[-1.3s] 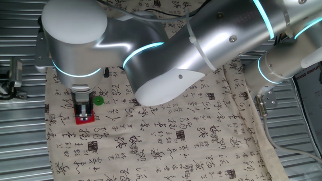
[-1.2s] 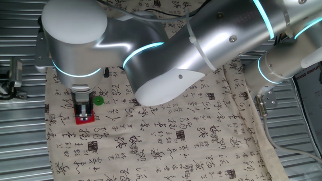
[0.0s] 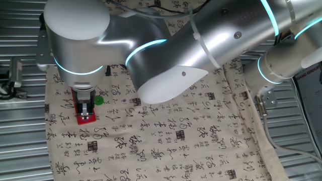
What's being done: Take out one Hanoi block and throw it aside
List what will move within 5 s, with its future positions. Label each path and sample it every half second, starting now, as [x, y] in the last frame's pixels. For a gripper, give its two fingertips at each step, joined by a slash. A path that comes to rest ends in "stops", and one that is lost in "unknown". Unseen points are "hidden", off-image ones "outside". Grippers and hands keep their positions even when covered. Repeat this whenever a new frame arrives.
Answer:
gripper: [85, 113]/[85, 103] [85, 113]/[85, 104] [85, 112]/[85, 103] [86, 112]/[86, 103] [87, 112]/[87, 103] [93, 110]/[93, 101] [97, 110]/[97, 101] [104, 109]/[104, 100] [106, 107]/[106, 98] [108, 105]/[108, 96] [108, 105]/[108, 96]

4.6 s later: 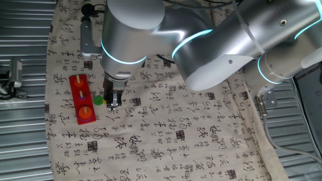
yellow Hanoi disc: [108, 101] [108, 101] [109, 101] [109, 101] [109, 101] [109, 101] [109, 101] [109, 103] [109, 110] [110, 116] [110, 116]

